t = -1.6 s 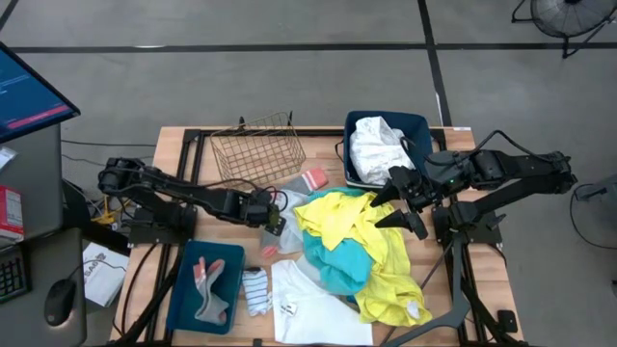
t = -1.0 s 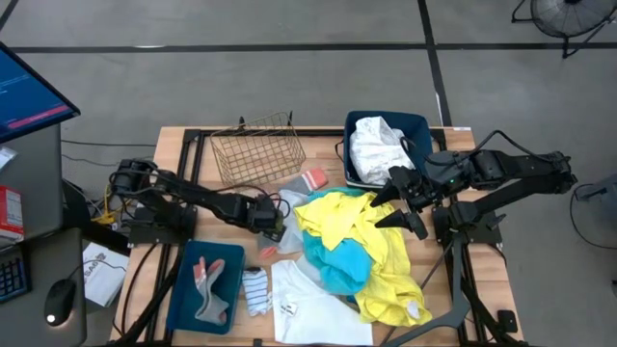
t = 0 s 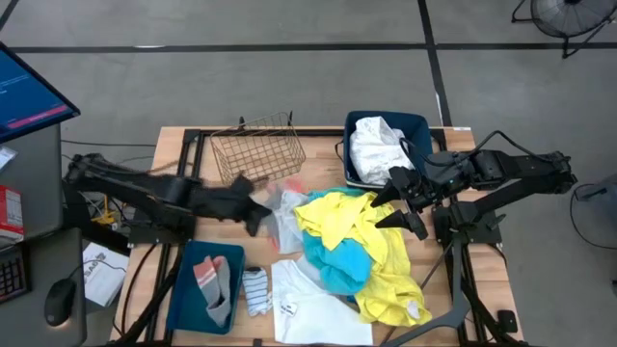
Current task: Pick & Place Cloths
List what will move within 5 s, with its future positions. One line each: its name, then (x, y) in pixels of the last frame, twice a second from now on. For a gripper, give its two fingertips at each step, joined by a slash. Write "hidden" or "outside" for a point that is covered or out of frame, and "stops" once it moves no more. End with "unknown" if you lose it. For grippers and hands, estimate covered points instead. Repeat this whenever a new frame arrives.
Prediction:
gray sock with pink cuff: (268, 204) (237, 230) (206, 256) (180, 272) (170, 275) (195, 276) (203, 280) stops
robot's left gripper: (271, 210)/(271, 210) (223, 244)/(223, 244) (191, 272)/(191, 272) (124, 290)/(124, 290) (154, 282)/(154, 282) (213, 273)/(213, 273) (215, 288)/(215, 288) (218, 289)/(220, 292) (235, 270)/(239, 283) (270, 280)/(267, 299) (267, 293)/(262, 312)

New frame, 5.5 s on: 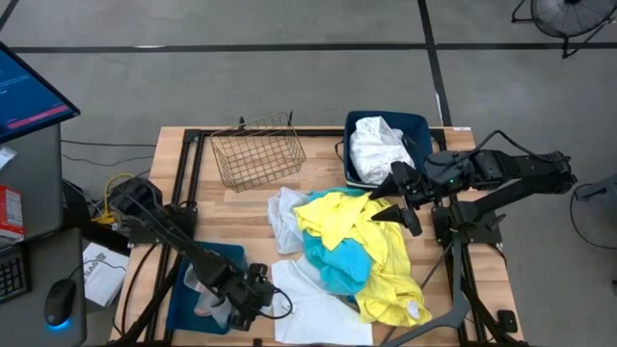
white striped sock: hidden hidden hidden (230, 277) (207, 264) (210, 270) (214, 275) (211, 275) stops
robot's left gripper: (267, 297)/(261, 315) (265, 300)/(263, 309) (275, 291)/(275, 292) (226, 277)/(226, 277) (214, 258)/(214, 258) (219, 279)/(219, 279) (217, 276)/(218, 277) (214, 283)/(218, 293) (251, 241)/(249, 249) (304, 192)/(307, 204) (309, 202)/(314, 215)
robot's right gripper: (371, 217)/(369, 198) (372, 218)/(370, 199) (372, 218)/(370, 199) (372, 218)/(370, 198) (372, 218)/(370, 199) (372, 218)/(370, 199) (372, 218)/(370, 199) (372, 218)/(370, 199) (372, 218)/(370, 199) (377, 228)/(372, 209) (385, 234)/(379, 215)

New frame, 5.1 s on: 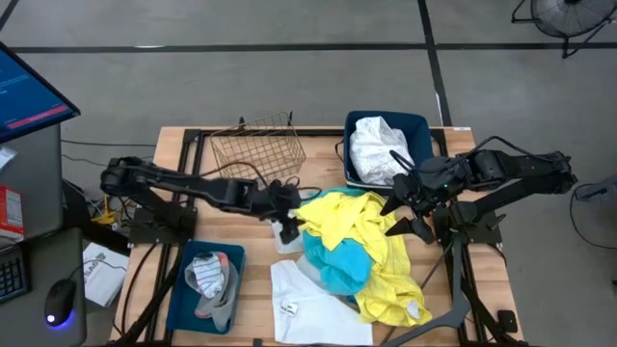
turquoise and gray shirt: (320, 240) (320, 240) (320, 240) (319, 240) (318, 239) (298, 224) (260, 184) (244, 141) (248, 120) (264, 129) (259, 133)
yellow shirt: (371, 253) (371, 253) (371, 253) (371, 252) (371, 252) (360, 243) (343, 234) stops
robot's left gripper: (300, 206)/(305, 219) (285, 215)/(288, 229) (287, 211)/(292, 230) (290, 218)/(293, 235) (290, 220)/(290, 220) (272, 177)/(272, 177) (242, 129)/(242, 129) (215, 55)/(215, 55) (234, 34)/(234, 34) (275, 76)/(275, 76) (245, 71)/(245, 71)
robot's right gripper: (385, 234)/(380, 215) (376, 223)/(373, 205) (370, 211)/(370, 195) (368, 204)/(369, 188) stops

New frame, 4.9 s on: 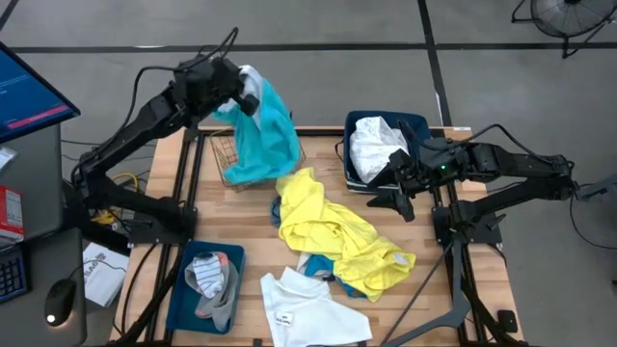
turquoise and gray shirt: (259, 130) (256, 142) (257, 148) (258, 152) (258, 157) (257, 158) (258, 159) stops
robot's left gripper: (247, 70)/(247, 70) (238, 89)/(238, 89) (272, 130)/(272, 130) (260, 129)/(260, 129) (257, 154)/(257, 154) (264, 149)/(270, 152) (253, 127)/(261, 133) (266, 151)/(269, 153) (267, 150)/(267, 150) (252, 126)/(255, 129) (209, 129)/(207, 136)
robot's right gripper: (366, 203)/(366, 186) (366, 203)/(366, 186) (366, 203)/(366, 186) (366, 203)/(366, 186) (367, 203)/(366, 186) (367, 203)/(366, 186) (366, 204)/(366, 186) (361, 206)/(361, 189) (358, 207)/(359, 190) (358, 207)/(359, 190) (352, 228)/(358, 212)

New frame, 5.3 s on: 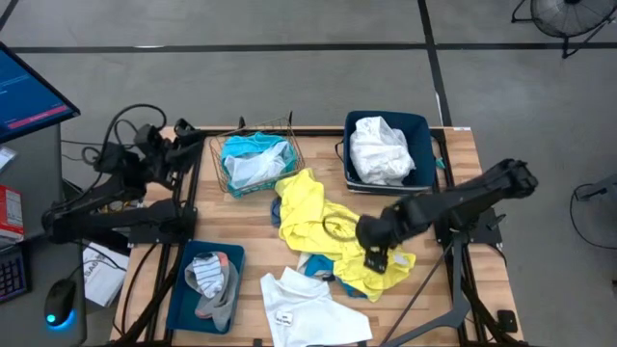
yellow shirt: (341, 237) (341, 237) (341, 237) (338, 227) (330, 202) (358, 167) (385, 132) (398, 120) (386, 141) (376, 155) (372, 155)
robot's left gripper: (209, 131)/(206, 142) (210, 132)/(205, 146) (212, 132)/(207, 146) (213, 134)/(207, 148) (213, 134)/(207, 148) (213, 134)/(207, 148) (213, 134)/(207, 148) (213, 134)/(207, 148) (228, 136)/(222, 148) stops
robot's right gripper: (369, 257)/(376, 239) (365, 258)/(370, 239) (360, 259)/(362, 240) (355, 247)/(355, 246) (357, 168)/(357, 168) (424, 81)/(424, 81) (477, 52)/(477, 52) (473, 55)/(473, 55) (438, 88)/(438, 88) (384, 145)/(384, 145) (378, 152)/(378, 151)

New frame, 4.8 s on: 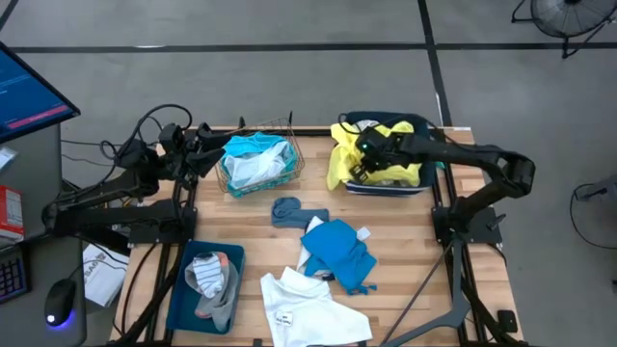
robot's left gripper: (231, 137)/(226, 149) (231, 135)/(227, 147) (232, 135)/(227, 147) (235, 136)/(231, 148) (245, 138)/(242, 150) (245, 138)/(242, 150) (274, 158)/(275, 173) (310, 177)/(314, 195) (322, 184)/(328, 201) (322, 175)/(330, 190) (325, 169)/(330, 177)
robot's right gripper: (365, 161)/(365, 161) (386, 162)/(387, 161) (379, 163)/(388, 157) (402, 128)/(415, 125) (413, 151)/(415, 151) (392, 167)/(393, 167) (392, 144)/(402, 140) (392, 145)/(405, 139) (389, 149)/(402, 143) stops

